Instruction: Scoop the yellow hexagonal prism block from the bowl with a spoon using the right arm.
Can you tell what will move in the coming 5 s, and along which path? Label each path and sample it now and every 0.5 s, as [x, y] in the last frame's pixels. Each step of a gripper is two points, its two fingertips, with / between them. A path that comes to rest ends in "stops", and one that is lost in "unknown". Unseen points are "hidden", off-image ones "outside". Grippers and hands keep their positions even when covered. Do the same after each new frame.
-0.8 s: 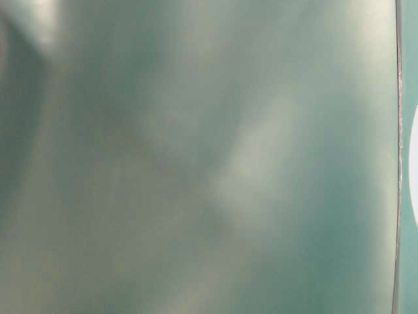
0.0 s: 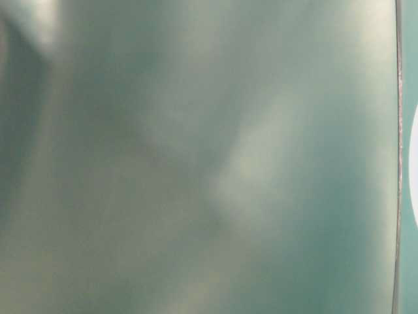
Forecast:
red plastic spoon: hidden hidden hidden hidden hidden hidden hidden hidden hidden [396, 40] [386, 73]

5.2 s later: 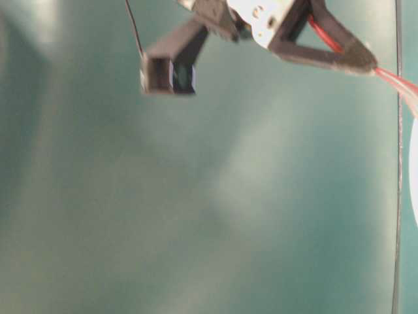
red plastic spoon: [395, 84] [415, 79] [415, 100] [415, 124] [415, 140] [415, 150] [415, 159] [410, 165] [380, 160] [295, 148] [258, 131]
yellow hexagonal prism block: hidden hidden hidden hidden hidden hidden hidden hidden [397, 222] [301, 198] [263, 180]
robot gripper: [376, 67]/[373, 71] [417, 76]/[416, 80] [417, 98]/[417, 102] [417, 123]/[416, 126] [416, 139]/[414, 142] [414, 147]/[411, 150] [412, 155]/[408, 157] [403, 157]/[401, 160] [371, 144]/[368, 147] [288, 124]/[285, 127] [249, 107]/[254, 107]

